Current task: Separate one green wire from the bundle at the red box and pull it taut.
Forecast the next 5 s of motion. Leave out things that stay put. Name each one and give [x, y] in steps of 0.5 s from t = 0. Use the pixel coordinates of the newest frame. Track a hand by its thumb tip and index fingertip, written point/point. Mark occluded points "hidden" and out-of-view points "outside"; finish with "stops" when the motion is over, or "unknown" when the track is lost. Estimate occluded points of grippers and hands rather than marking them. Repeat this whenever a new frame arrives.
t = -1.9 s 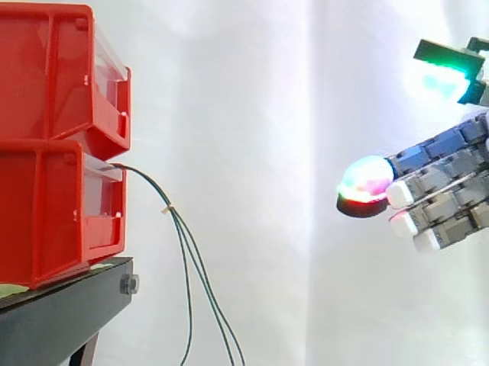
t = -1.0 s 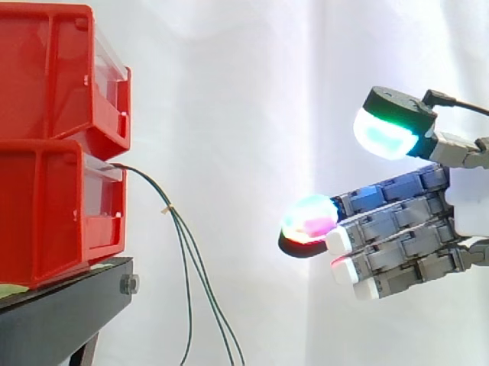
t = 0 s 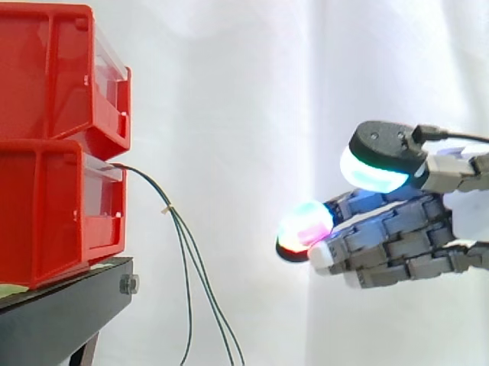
five-fingered robot hand: [348, 169]/[286, 233] [285, 209]/[231, 274] [223, 248]/[175, 315] [207, 263]/[161, 331] [203, 272]/[156, 342] [201, 278]/[151, 349] [202, 278]/[145, 351] [204, 279]/[139, 353] [202, 282]/[130, 355] [210, 285]/[130, 360] [217, 253]/[123, 335]

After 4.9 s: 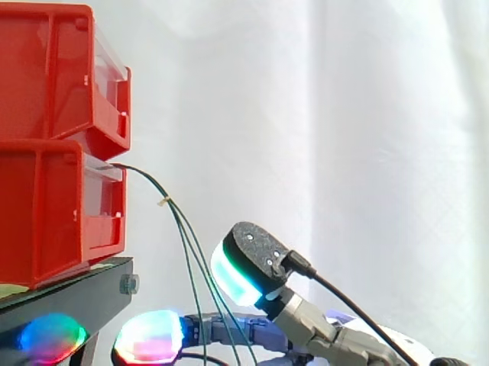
green wire with tape tag: [197, 241] [196, 241] [205, 241] [215, 233] [236, 226] [257, 219] [278, 211] [278, 209] [279, 207] [277, 202] [279, 197]
green wire: [191, 246] [193, 245] [203, 242] [214, 234] [233, 228] [252, 222] [270, 216] [272, 214] [273, 213] [271, 207] [267, 196]
green wire: [184, 243] [188, 245] [199, 236] [211, 230] [229, 224] [248, 217] [266, 210] [266, 208] [266, 206] [264, 200] [260, 189]
five-fingered robot hand: [216, 263]/[125, 343] [219, 213]/[118, 300] [217, 175]/[111, 274] [202, 162]/[106, 265] [219, 163]/[134, 265] [235, 164]/[162, 265] [251, 165]/[189, 265] [239, 164]/[192, 241] [227, 163]/[195, 216] [215, 158]/[196, 191] [211, 131]/[192, 175]

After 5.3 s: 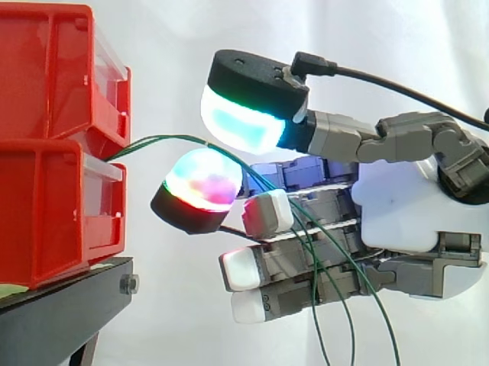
green wire with tape tag: [280, 194] [270, 191] [260, 190] [270, 187] [273, 182] [273, 180] [274, 183] [272, 191] [264, 199] [258, 207] [260, 213]
green wire: [265, 189] [260, 184] [253, 183] [262, 183] [265, 176] [265, 175] [268, 180] [267, 188] [260, 196] [255, 206] [256, 212]
green wire: [258, 182] [253, 176] [248, 179] [253, 177] [255, 169] [254, 167] [254, 170] [253, 179] [249, 188] [245, 196] [248, 205]
five-fingered robot hand: [209, 114]/[189, 165] [204, 128]/[191, 162] [203, 135]/[192, 164] [207, 118]/[195, 160] [207, 115]/[201, 154] [208, 123]/[203, 154] [211, 124]/[204, 157] [214, 136]/[205, 168] [216, 145]/[207, 179] [219, 148]/[208, 188] [221, 161]/[210, 196]

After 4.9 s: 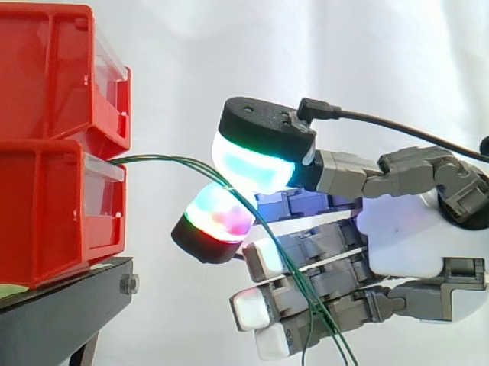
green wire with tape tag: [258, 213] [265, 214] [267, 212] [264, 210] [268, 212] [270, 213] [271, 213] [270, 211] [261, 202] [266, 205] [272, 213]
green wire: [254, 212] [261, 214] [259, 206] [261, 209] [262, 210] [264, 211] [265, 212] [264, 212] [254, 209] [259, 210] [259, 210]
green wire: [247, 204] [252, 206] [254, 201] [253, 201] [255, 202] [256, 204] [257, 205] [256, 204] [248, 194] [251, 199] [248, 202]
five-fingered robot hand: [220, 159]/[209, 196] [223, 169]/[214, 197] [226, 163]/[215, 197] [228, 146]/[216, 204] [223, 169]/[217, 206] [223, 172]/[217, 205] [223, 171]/[218, 204] [224, 166]/[217, 202] [227, 154]/[216, 199] [226, 163]/[216, 199] [224, 168]/[217, 204]

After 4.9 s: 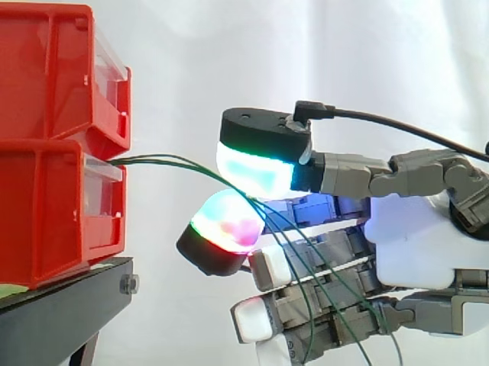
green wire with tape tag: [275, 213] [260, 213] [261, 217] [267, 209] [267, 214] [267, 220] [265, 206] [265, 207] [267, 210] [266, 211] [261, 204]
green wire: [260, 210] [255, 211] [254, 216] [264, 207] [264, 213] [264, 218] [261, 204] [263, 206] [258, 213] [252, 225] [257, 206]
green wire: [248, 201] [247, 203] [248, 210] [255, 197] [254, 203] [254, 210] [254, 198] [256, 201] [256, 211] [246, 222] [176, 242]
five-fingered robot hand: [225, 168]/[217, 204] [224, 168]/[215, 204] [223, 175]/[215, 204] [229, 149]/[223, 197] [231, 165]/[226, 200] [232, 182]/[229, 203] [235, 143]/[227, 205] [231, 166]/[224, 207] [230, 182]/[225, 207] [234, 199]/[229, 210] [242, 163]/[234, 213]

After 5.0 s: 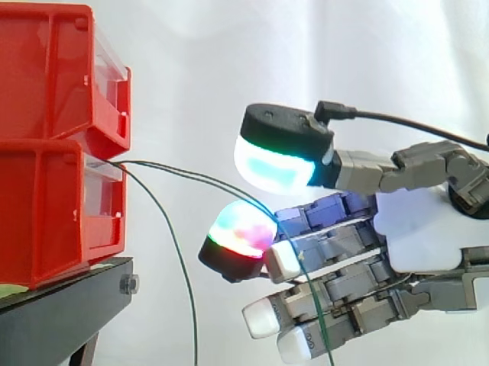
green wire with tape tag: [261, 204] [283, 191] [281, 190] [286, 190] [291, 186] [289, 182] [283, 183] [274, 176] [282, 174] [298, 176] [310, 175]
green wire: [257, 206] [277, 189] [276, 188] [281, 188] [285, 183] [283, 184] [276, 195] [257, 205] [200, 233] [170, 249] [172, 249]
green wire: [176, 242] [193, 242] [192, 242] [191, 242] [191, 242] [190, 242] [189, 242] [187, 242] [174, 245] [167, 247] [170, 247]
five-fingered robot hand: [242, 163]/[234, 213] [254, 157]/[251, 193] [255, 145]/[247, 195] [256, 141]/[246, 196] [253, 145]/[245, 190] [253, 155]/[244, 185] [260, 173]/[248, 187] [264, 171]/[249, 182] [259, 148]/[253, 174] [255, 138]/[256, 174] [257, 141]/[255, 178]

